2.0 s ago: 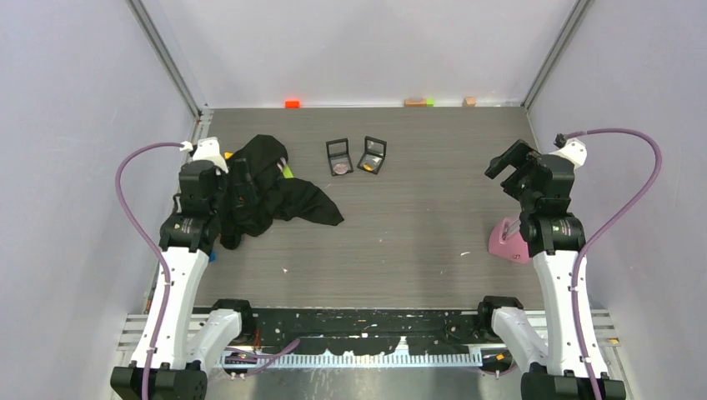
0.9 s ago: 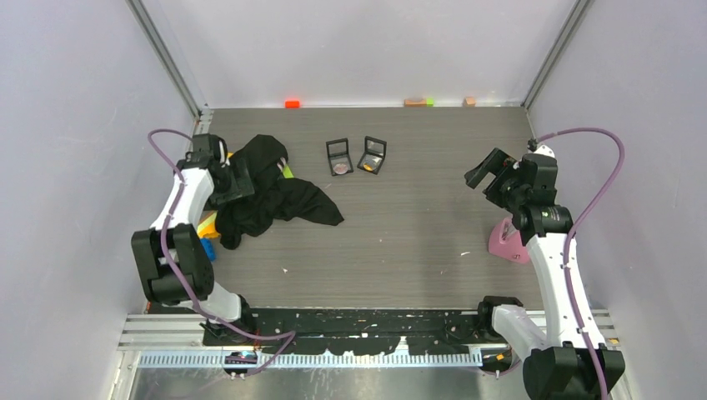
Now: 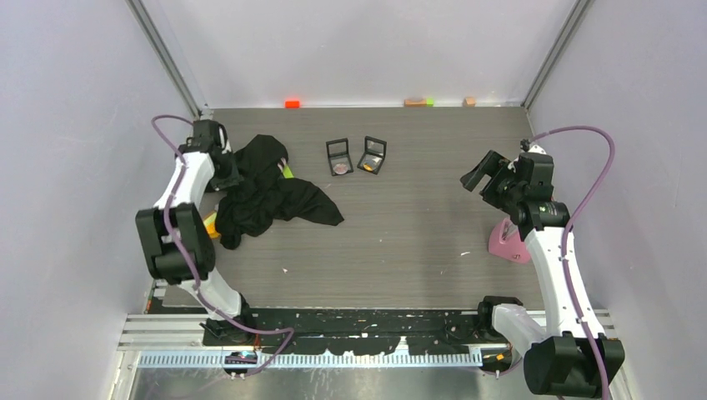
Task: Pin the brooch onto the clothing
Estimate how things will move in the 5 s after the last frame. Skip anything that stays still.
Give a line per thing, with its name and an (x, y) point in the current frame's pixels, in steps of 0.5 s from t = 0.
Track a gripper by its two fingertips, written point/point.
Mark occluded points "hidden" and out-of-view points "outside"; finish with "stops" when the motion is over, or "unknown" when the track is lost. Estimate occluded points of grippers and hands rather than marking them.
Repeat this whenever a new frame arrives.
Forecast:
black printed T-shirt: (271, 194) (261, 179) (259, 171) (258, 164) (258, 157) (300, 152) (354, 146) (322, 170) (337, 190) (352, 210) (354, 231)
robot's left gripper: (236, 188)/(237, 188) (232, 99)/(232, 99) (238, 92)/(239, 92) (238, 91)/(239, 91) (233, 90)/(233, 90) (208, 64)/(209, 63) (201, 48)/(202, 48) (237, 50)/(238, 50) (230, 60)/(231, 60) (252, 191)/(253, 191) (245, 228)/(268, 216)
robot's right gripper: (464, 180)/(489, 195) (409, 194)/(432, 197) (324, 207)/(347, 194) (299, 219)/(323, 204) (309, 202)/(309, 202) (393, 108)/(393, 107) (480, 65)/(480, 65) (440, 68)/(441, 68) (457, 64)/(457, 64) (446, 193)/(447, 193) (426, 245)/(447, 247)

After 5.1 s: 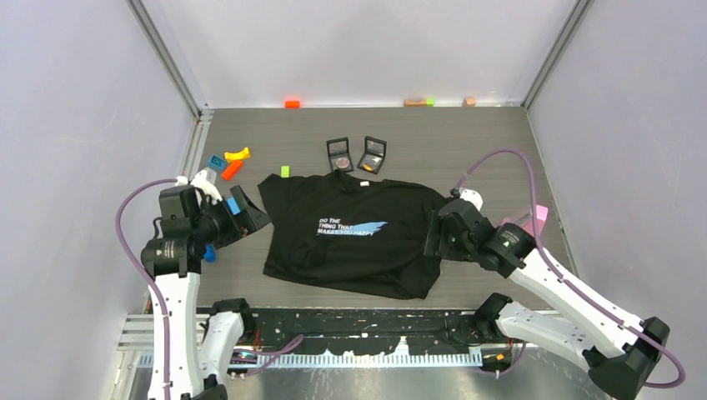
black printed T-shirt: (353, 233) (356, 233) (358, 233) (360, 227) (362, 220) (365, 210) (370, 220) (374, 231) (372, 238) stops
robot's left gripper: (243, 230)/(269, 216) (261, 210)/(286, 197) (285, 174)/(310, 166) (295, 178)/(308, 176) (300, 186)/(301, 186) (289, 140)/(290, 140) (242, 118)/(243, 118) (238, 166)/(239, 166) (271, 185)/(272, 185) (268, 183)/(295, 177) (266, 206)/(294, 198)
robot's right gripper: (424, 246)/(448, 250) (414, 213)/(447, 216) (420, 185)/(447, 191) (419, 192)/(435, 196) (428, 188)/(429, 188) (452, 153)/(452, 154) (519, 128)/(519, 128) (520, 161)/(520, 161) (459, 178)/(460, 178) (435, 168)/(460, 172) (450, 189)/(476, 197)

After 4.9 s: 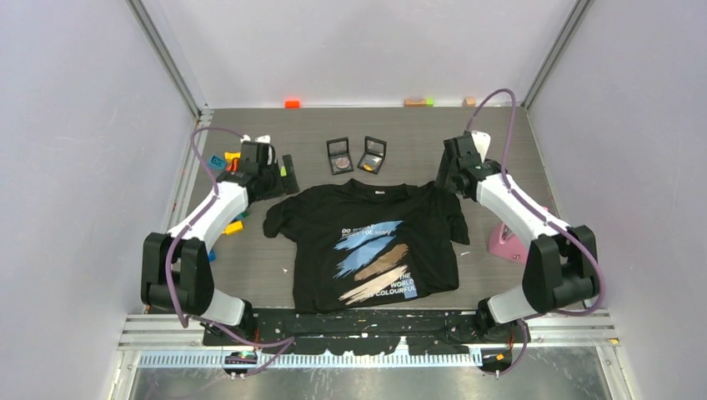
robot's left gripper: (269, 194)/(296, 187) (257, 224)/(284, 212) (272, 217)/(278, 214) (265, 216)/(266, 216) (253, 221)/(274, 205) (247, 181)/(274, 170) (267, 177)/(295, 171) (275, 175)/(301, 170) stops
robot's right gripper: (447, 184)/(474, 191) (458, 218)/(483, 227) (467, 236)/(469, 237) (495, 232)/(495, 232) (492, 221)/(511, 233) (481, 184)/(508, 199) (396, 158)/(423, 159) (363, 154)/(386, 147) (358, 156)/(376, 149) (357, 161)/(374, 155) (359, 165)/(373, 160)

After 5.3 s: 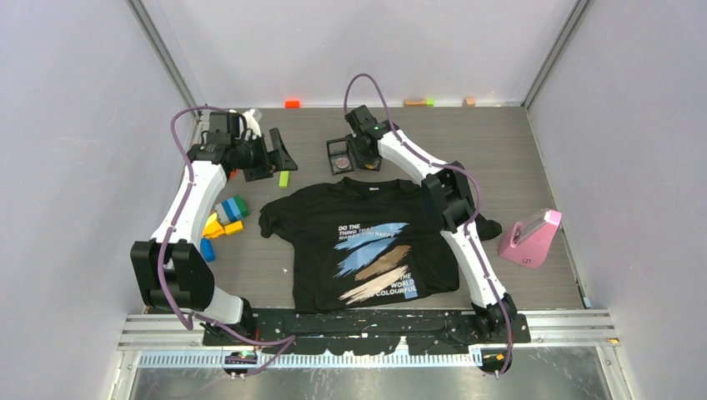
robot's right gripper: (361, 166)/(372, 161) (366, 163)/(371, 161) (360, 167)/(377, 161) (359, 164)/(380, 158) (361, 169)/(379, 163) (367, 168)/(375, 165) (365, 167)/(382, 161) (364, 157)/(380, 151) (366, 160)/(374, 156) (370, 157)/(373, 156) (372, 151)/(374, 150)

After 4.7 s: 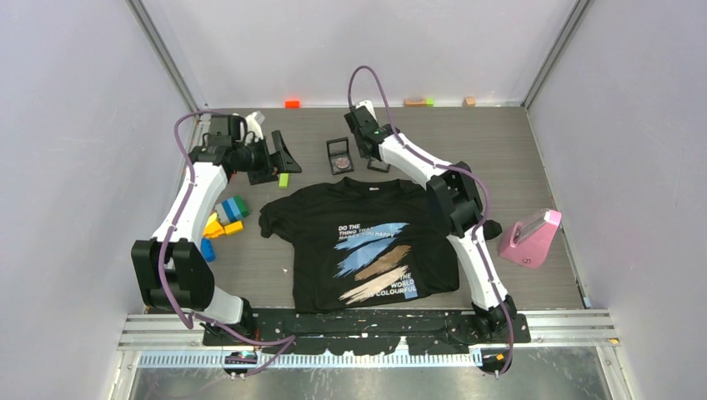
robot's left gripper: (278, 178)/(300, 169) (305, 180)/(325, 177) (357, 194)/(362, 202) (363, 200)/(363, 209) (363, 201)/(363, 205) (364, 203)/(364, 204) (361, 197)/(361, 198) stops
robot's right gripper: (371, 151)/(373, 151) (371, 155)/(374, 155) (363, 178)/(365, 178) (359, 186)/(360, 186) (357, 186)/(358, 186) (357, 190)/(357, 189) (360, 193)/(368, 187) (365, 187)/(371, 183) (365, 183)/(367, 182) (368, 185)/(368, 185) (368, 193)/(368, 193)

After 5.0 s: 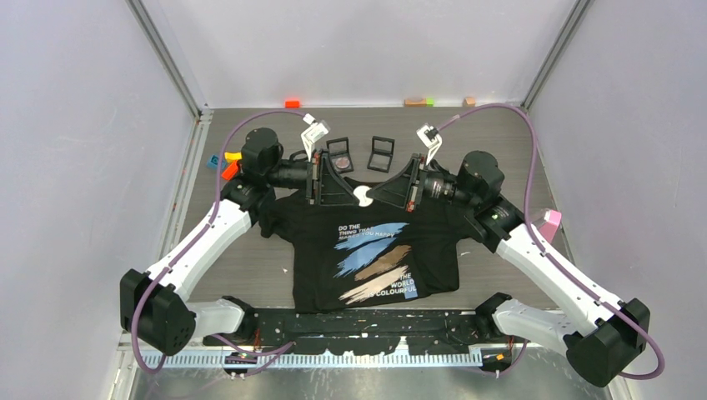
round brooch with white back: (363, 196) (363, 196) (363, 195) (362, 193) (361, 192) (362, 191) (362, 191) (362, 191) (357, 189) (338, 186) (338, 189)
robot's left gripper: (359, 198)/(359, 200) (359, 199)/(359, 200) (359, 199)/(359, 199) (357, 195)/(357, 196) (357, 197)/(358, 197) (358, 196)/(358, 196) (359, 196)/(359, 197) (359, 195)/(360, 196) (354, 193)/(354, 194) (335, 191)/(336, 191) (336, 194)/(337, 194)
robot's right gripper: (368, 192)/(368, 192) (367, 196)/(368, 194) (366, 194)/(367, 193) (363, 189)/(367, 187) (372, 188)/(379, 185) (368, 189)/(371, 187) (368, 189)/(368, 189) (367, 189)/(367, 189) (368, 190)/(377, 188) (414, 196)/(428, 199) (411, 239)/(421, 240)

